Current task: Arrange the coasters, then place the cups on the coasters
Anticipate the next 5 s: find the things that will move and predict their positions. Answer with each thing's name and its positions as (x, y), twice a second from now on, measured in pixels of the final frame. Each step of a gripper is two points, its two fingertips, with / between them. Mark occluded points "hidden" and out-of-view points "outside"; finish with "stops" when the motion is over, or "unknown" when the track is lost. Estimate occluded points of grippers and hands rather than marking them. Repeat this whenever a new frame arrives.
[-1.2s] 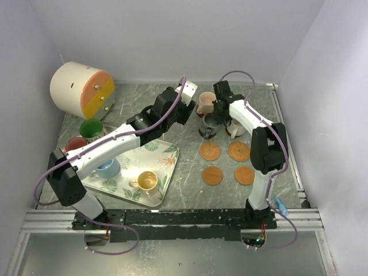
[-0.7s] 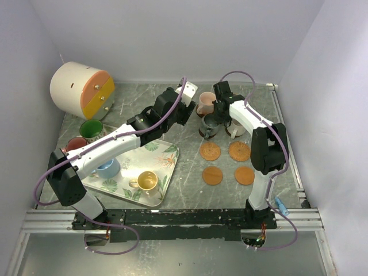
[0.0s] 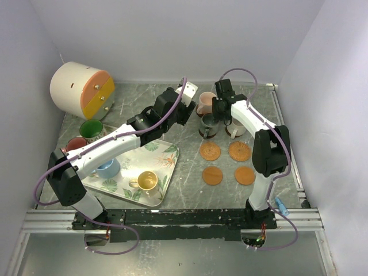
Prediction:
robot's left gripper: (174, 102)/(188, 110) (174, 101)/(187, 111) (162, 97)/(174, 107) stops
robot's right gripper: (215, 119)/(221, 119) (216, 113)/(225, 112) (217, 137)/(223, 133) (210, 137)/(214, 135) (207, 136)/(211, 134) (215, 133)/(219, 131) (239, 138)/(244, 136) (241, 138)/(246, 137) (238, 135)/(242, 133) (236, 135)/(240, 134) (235, 136)/(240, 135)

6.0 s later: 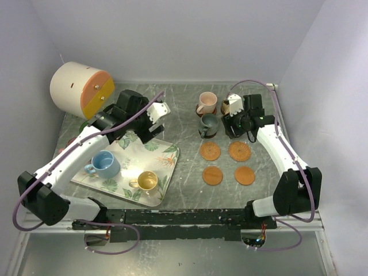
yellow mug: (147, 183) (147, 183) (147, 183) (147, 183) (147, 183) (149, 183) (156, 167) (173, 134) (190, 119) (195, 113) (197, 115)
robot's left gripper: (145, 117)/(155, 134) (144, 140)/(148, 158) (147, 147)/(149, 163) (151, 160)/(150, 175) (152, 171)/(151, 181) (152, 174)/(152, 177) (157, 161)/(157, 161) (171, 122)/(171, 122) (181, 110)/(181, 110) (184, 107)/(184, 107) (186, 110)/(186, 110)
robot's right gripper: (226, 133)/(236, 127) (214, 130)/(224, 121) (210, 132)/(219, 123) (212, 129)/(221, 121) (214, 129)/(223, 120) (216, 128)/(226, 120) (216, 126)/(225, 119) (208, 113)/(218, 107) (206, 117)/(216, 111) (198, 111)/(206, 106) (197, 107)/(203, 104)

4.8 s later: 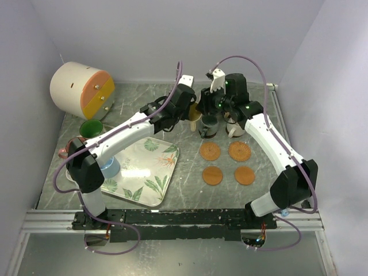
yellow mug: (197, 114) (197, 116) (199, 118) (203, 123) (230, 126) (244, 142) stops
robot's left gripper: (185, 109)/(185, 109) (187, 110)/(187, 110) (190, 110)/(190, 110) (198, 111)/(201, 113) (197, 110)/(203, 115) (185, 103)/(199, 119) stops
robot's right gripper: (196, 107)/(203, 104) (197, 107)/(203, 104) (200, 108)/(204, 106) (210, 115)/(211, 115) (238, 120)/(240, 120) (255, 139)/(256, 139) (253, 139)/(255, 140) (252, 143)/(253, 143) (252, 143)/(253, 143) stops

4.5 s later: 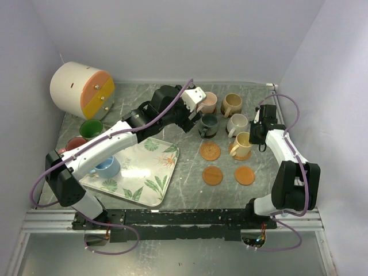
robot's left gripper: (184, 103)/(197, 120) (185, 104)/(198, 121) (185, 104)/(198, 121) (186, 105)/(198, 122) (186, 105)/(198, 122) (186, 106)/(198, 123) (186, 106)/(198, 123) (185, 106)/(197, 124) (134, 107)/(146, 123) (100, 140)/(105, 155) (103, 149)/(105, 160)
robot's right gripper: (252, 142)/(254, 142) (253, 141)/(254, 141) (252, 140)/(254, 140) (252, 141)/(253, 141) (252, 141)/(254, 141) (250, 141)/(252, 141) (251, 141)/(252, 141) (246, 138)/(257, 138) (238, 120)/(251, 117) (229, 121)/(240, 115) (228, 122)/(239, 117)

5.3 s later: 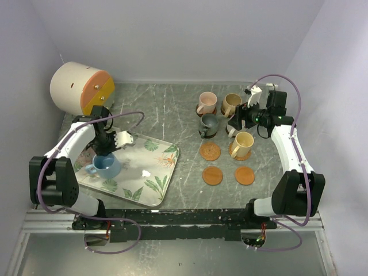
light blue mug: (106, 165) (142, 156) (179, 148) (202, 148) (207, 147) (211, 148) stops
robot's left gripper: (107, 153)/(107, 156) (141, 145)/(141, 145) (178, 137)/(178, 137) (201, 139)/(201, 139) (204, 138)/(204, 138) (207, 140)/(207, 140) (208, 141)/(208, 141) (207, 140)/(207, 140) (207, 140)/(207, 141) (208, 138)/(210, 141) (209, 133)/(213, 141)
robot's right gripper: (228, 122)/(239, 117) (229, 122)/(241, 117) (238, 119)/(251, 116) (247, 118)/(261, 117) stops

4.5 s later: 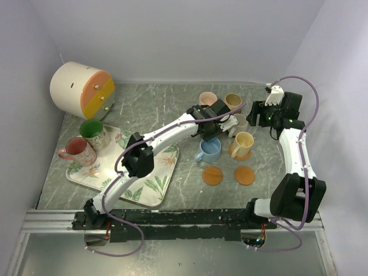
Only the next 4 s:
robot's left gripper: (208, 138)/(210, 141) (209, 132)/(213, 140) (186, 118)/(192, 130) (162, 105)/(170, 116) (162, 106)/(171, 117) (163, 107)/(171, 117) stops
robot's right gripper: (247, 118)/(261, 117) (246, 119)/(260, 118) (225, 129)/(236, 123) (214, 140)/(222, 134) (214, 143)/(218, 140) (216, 143)/(218, 142) (219, 135)/(221, 134) stops

